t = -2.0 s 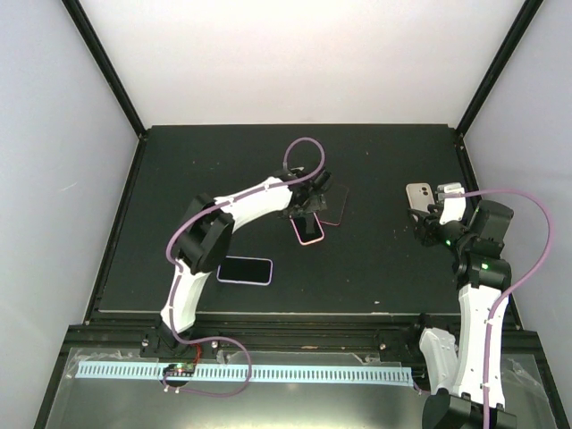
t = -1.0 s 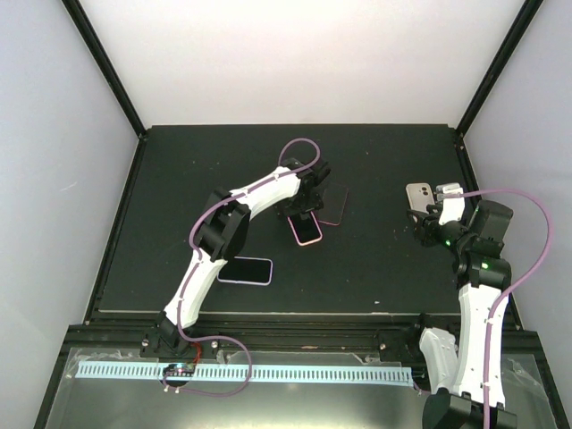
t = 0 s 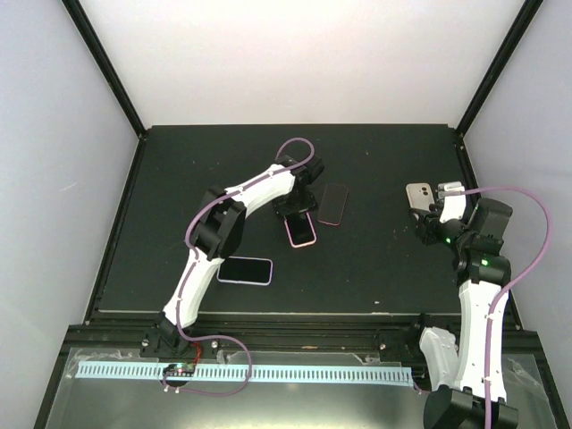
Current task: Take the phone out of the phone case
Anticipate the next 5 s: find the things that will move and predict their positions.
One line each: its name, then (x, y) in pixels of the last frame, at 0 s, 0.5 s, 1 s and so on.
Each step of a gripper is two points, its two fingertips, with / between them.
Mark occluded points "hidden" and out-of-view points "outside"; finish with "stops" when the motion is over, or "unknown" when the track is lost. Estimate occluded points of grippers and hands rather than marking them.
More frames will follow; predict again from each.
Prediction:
pink phone case: (299, 227) (294, 226) (301, 220) (307, 214) (316, 210) (328, 205) (335, 210) (331, 216) (329, 210) (327, 211) (317, 210)
teal phone with black screen: (299, 227) (294, 226) (301, 220) (307, 214) (316, 210) (328, 205) (335, 210) (331, 216) (329, 210) (327, 211) (317, 210)
robot's left gripper: (282, 220)/(305, 213) (276, 208)/(304, 201) (273, 206)/(299, 197) (288, 206)/(313, 198) (284, 204)/(310, 196) (272, 162)/(302, 154) (309, 193)/(319, 202) (320, 193)/(322, 200) (325, 202)/(325, 207) (322, 203)/(322, 204) (310, 204)/(310, 206)
robot's right gripper: (411, 210)/(429, 207) (375, 213)/(387, 206) (331, 225)/(339, 214) (321, 227)/(327, 219) (317, 224)/(318, 223) (337, 215)/(338, 214) (352, 225)/(352, 224) (349, 230)/(349, 229) (347, 224)/(348, 223) (346, 225)/(347, 223) (347, 246)/(348, 231)

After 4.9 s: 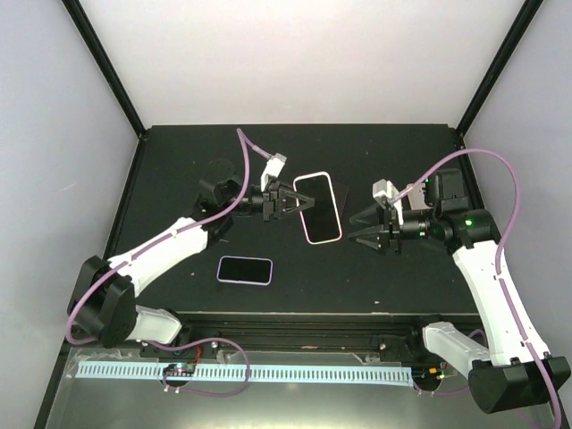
pink phone case: (318, 208) (312, 216) (310, 222) (311, 226) (312, 230) (312, 232) (313, 234) (315, 235) (317, 234) (318, 229) (318, 218)
teal phone with black screen: (318, 208) (312, 216) (310, 222) (311, 227) (312, 231) (312, 232) (313, 234) (315, 236) (317, 235) (318, 230) (318, 219)
robot's left gripper: (313, 202)/(313, 203) (305, 209)/(304, 212) (305, 213)/(304, 215) (307, 219)/(305, 222) (309, 224)/(308, 226) (310, 222)/(308, 225) (311, 225)/(309, 228) (313, 229)/(311, 232) (315, 228)/(313, 231) (316, 225)/(314, 227) (316, 214)/(315, 217)
robot's right gripper: (349, 238)/(351, 222) (338, 262)/(337, 246) (333, 261)/(332, 251) (334, 259)/(333, 257) (335, 265)/(333, 253) (332, 266)/(330, 254) (331, 270)/(329, 262) (333, 270)/(331, 262) (335, 266)/(333, 257) (340, 257)/(339, 248) (340, 235)/(343, 224)

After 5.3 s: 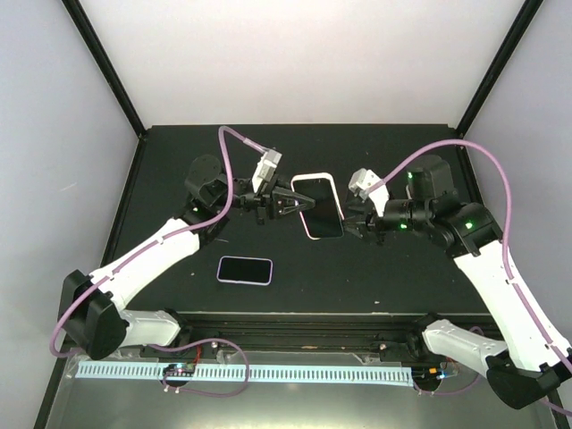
pink phone case: (317, 206) (319, 202) (323, 214) (333, 226) (360, 244) (362, 244) (362, 242) (362, 240) stops
teal phone with black screen: (317, 207) (319, 204) (322, 214) (331, 226) (358, 243) (359, 243) (359, 242) (359, 240) stops
robot's left gripper: (316, 203)/(315, 207) (318, 200)/(317, 203) (327, 200)/(326, 203) (297, 194)/(316, 205) (327, 239)/(346, 256) (348, 244)/(365, 265) (352, 243)/(369, 262) (344, 243)/(360, 261) (347, 242)/(362, 259) (347, 241)/(357, 250) (351, 244)/(352, 245)
robot's right gripper: (337, 222)/(344, 206) (334, 213)/(342, 194) (337, 220)/(337, 219) (343, 236)/(344, 235) (365, 253)/(366, 254) (366, 253)/(367, 254) (364, 249)/(365, 250) (366, 248)/(367, 248) (365, 248)/(366, 249) (359, 246)/(360, 246) (361, 244)/(361, 244)

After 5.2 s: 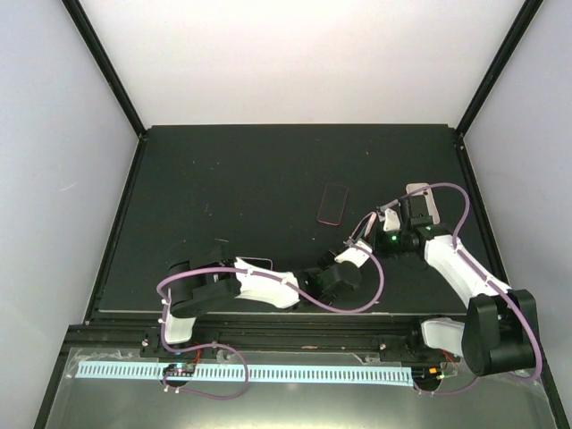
pink phone case: (365, 237) (378, 207) (390, 197) (395, 204) stops
teal phone with black screen: (359, 236) (328, 225) (319, 224) (320, 224) (323, 225) (332, 207) (326, 204) (316, 204) (305, 205) stops
robot's left gripper: (349, 244)/(351, 246) (316, 236)/(317, 237) (311, 237)/(313, 238) (312, 238)/(314, 239) (314, 240)/(316, 241) (322, 223)/(324, 224) (307, 203)/(307, 205) (306, 203)/(308, 212) (296, 200)/(307, 223) (243, 234)/(275, 248) (227, 280)/(259, 278)
robot's right gripper: (362, 245)/(362, 245) (383, 225)/(384, 225) (394, 202)/(395, 202) (402, 213)/(403, 213) (406, 214)/(417, 215) (404, 213)/(416, 209) (405, 209)/(417, 207) (407, 211)/(420, 210) stops

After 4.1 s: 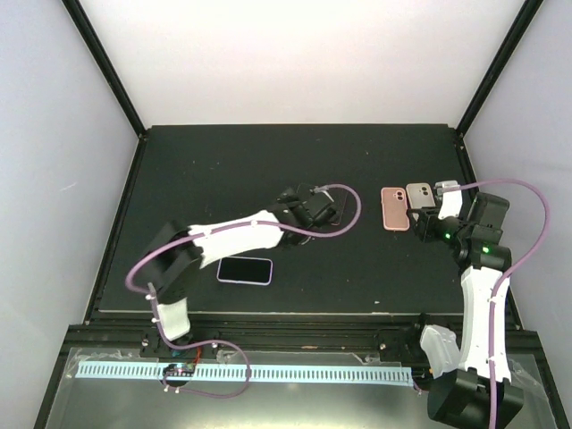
phone in lavender case: (245, 270) (245, 270) (245, 270) (252, 262) (260, 254) (261, 253) (261, 253) (261, 253) (263, 252) (265, 250) (266, 249)
robot's left gripper: (284, 195)/(304, 221) (232, 255)/(264, 263) (227, 288)/(258, 283) (229, 276)/(259, 266) (251, 241)/(280, 235) (245, 238)/(276, 230) (238, 254)/(268, 242) (242, 258)/(271, 245) (245, 256)/(273, 242) (250, 251)/(277, 237) (253, 250)/(276, 238)

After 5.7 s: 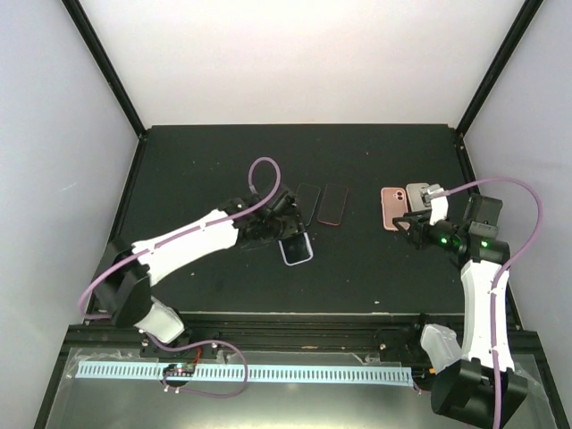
phone in lavender case: (293, 241) (296, 235) (299, 228) (300, 226) (308, 229) (311, 237) (309, 244) (307, 249) (307, 255) stops
robot's left gripper: (277, 234)/(302, 224) (282, 228)/(307, 221) (284, 225)/(309, 217) (277, 223)/(308, 213) (252, 212)/(281, 221) (286, 222)/(294, 241) (299, 236)/(300, 243) (301, 243)/(301, 247) (298, 252)/(298, 256) (300, 248)/(300, 252) (302, 246)/(301, 249)
robot's right gripper: (394, 221)/(403, 216) (340, 244)/(345, 234) (315, 254)/(319, 244) (316, 245)/(317, 244) (332, 243)/(333, 242) (331, 263)/(331, 261) (330, 265)/(330, 263) (331, 264)/(331, 250) (340, 276)/(337, 258) (338, 290)/(333, 270) (334, 283)/(333, 276)

